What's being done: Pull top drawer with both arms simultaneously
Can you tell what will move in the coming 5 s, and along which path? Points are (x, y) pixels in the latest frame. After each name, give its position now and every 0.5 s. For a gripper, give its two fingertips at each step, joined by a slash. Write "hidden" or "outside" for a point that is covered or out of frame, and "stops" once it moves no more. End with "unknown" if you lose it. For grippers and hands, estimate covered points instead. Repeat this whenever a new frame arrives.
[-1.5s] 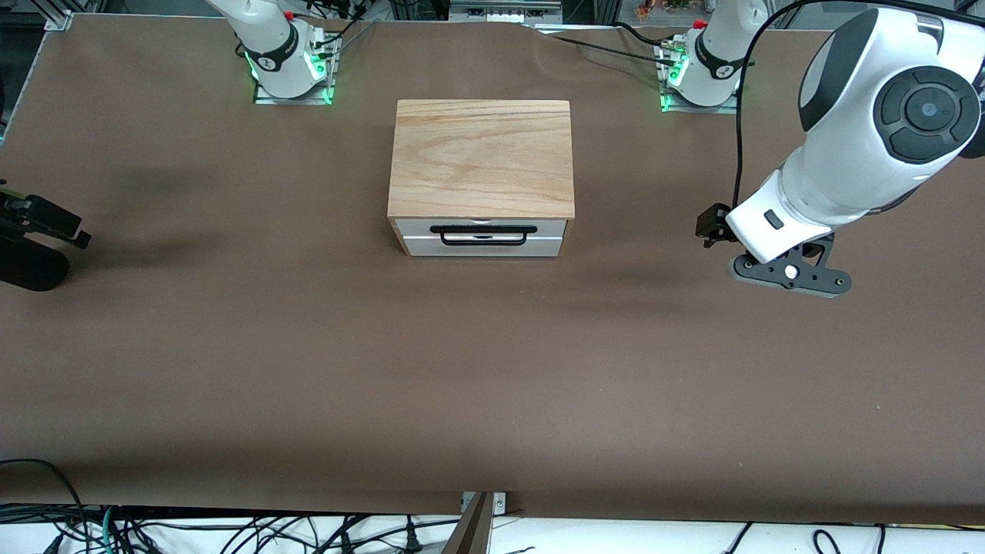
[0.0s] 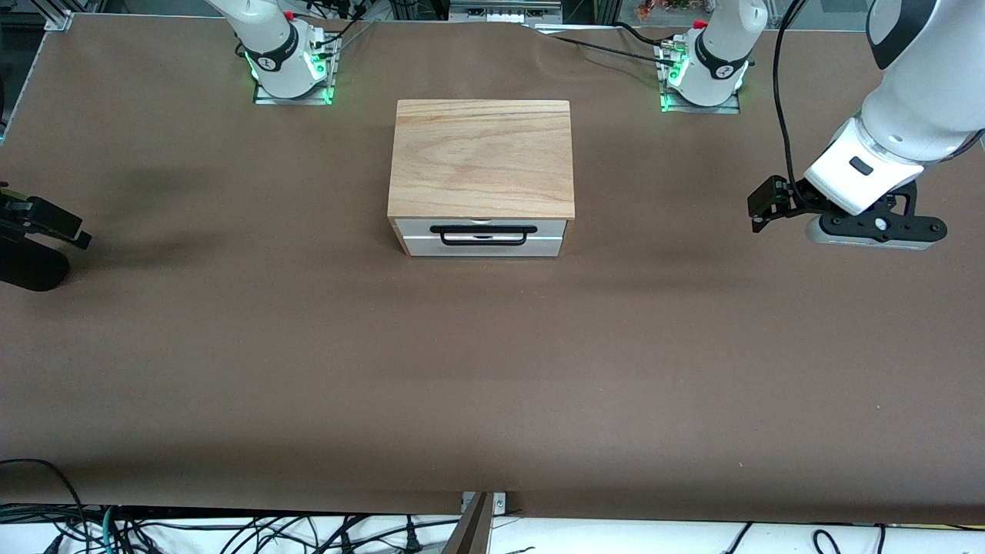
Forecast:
robot's left gripper: (756, 226)/(819, 230) (766, 215)/(828, 217) (762, 217)/(824, 219) (759, 217)/(820, 219) (690, 213)/(741, 221) (604, 225)/(645, 234) (549, 235)/(579, 250) (531, 253)/(545, 271) (519, 243)/(524, 260) (513, 237)/(517, 251) (508, 232)/(511, 242)
robot's right gripper: (25, 237)/(84, 244) (26, 237)/(85, 244) (27, 237)/(86, 244) (36, 240)/(95, 246) (62, 248)/(120, 252) (104, 257)/(161, 258) (177, 269)/(226, 266) (259, 279)/(292, 278) (321, 290)/(336, 285) (365, 289)/(367, 278) (419, 276)/(417, 261)

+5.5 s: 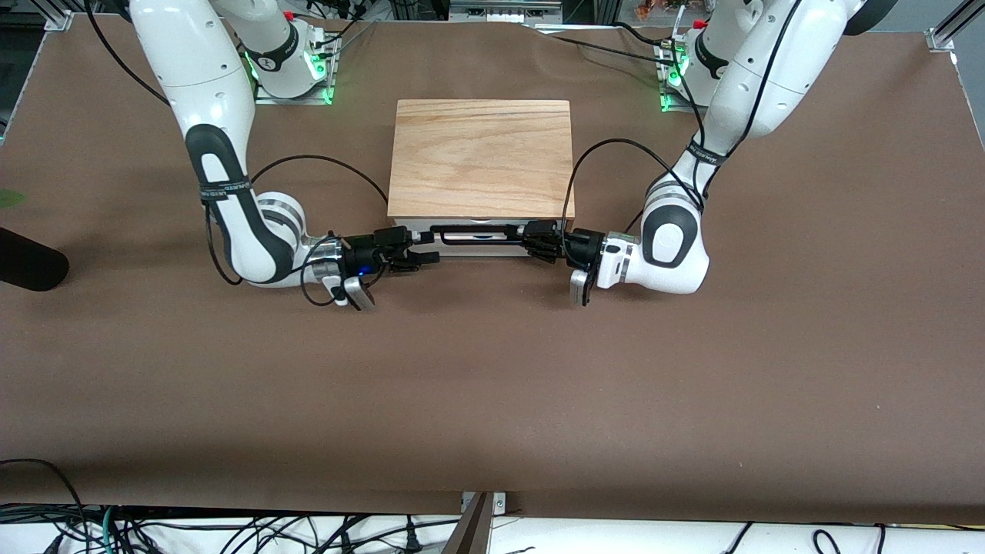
white-front wooden drawer with black handle: (480, 191) (480, 191) (480, 191) (480, 192) (480, 194) (480, 201) (479, 213) (478, 225) (477, 239) (476, 256) (476, 263)
robot's left gripper: (505, 230)/(507, 237) (505, 230)/(506, 236) (504, 230)/(506, 238) (504, 236)/(505, 240) (504, 239)/(505, 242) (504, 240)/(505, 243) (502, 252)/(503, 255) (501, 269)/(502, 272) (500, 288)/(501, 290) (498, 309)/(499, 311) (497, 316)/(498, 318)
robot's right gripper: (442, 254)/(437, 235) (451, 246)/(447, 227) (453, 243)/(449, 227) (456, 242)/(453, 230) (457, 239)/(456, 233) (457, 240)/(456, 237) (455, 252)/(454, 249) (454, 270)/(453, 266) (452, 288)/(451, 285) (450, 309)/(449, 306) (449, 316)/(448, 314)

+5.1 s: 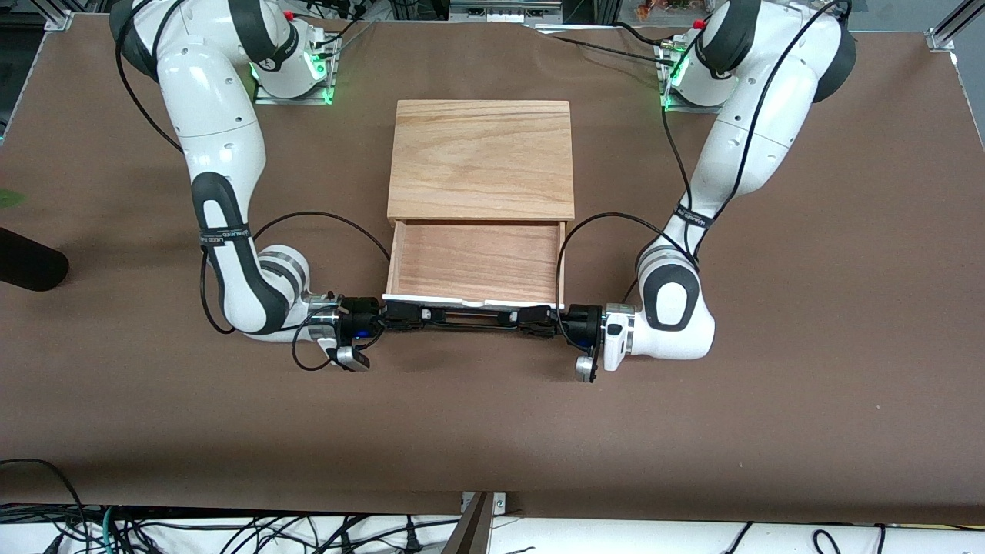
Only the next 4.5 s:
robot's left gripper: (497, 317)/(499, 320) (503, 315)/(509, 327) (523, 328)/(530, 342) (543, 320)/(558, 341) (591, 298)/(623, 323) (684, 268)/(733, 292) (754, 203)/(814, 221) (763, 193)/(826, 201) stops
robot's right gripper: (448, 317)/(447, 315) (448, 321)/(448, 319) (426, 345)/(422, 338) (416, 350)/(411, 344) (414, 357)/(411, 357) (415, 359)/(411, 368) (388, 370)/(382, 381) (309, 356)/(320, 365) (179, 323)/(222, 319) (22, 268)/(85, 267)

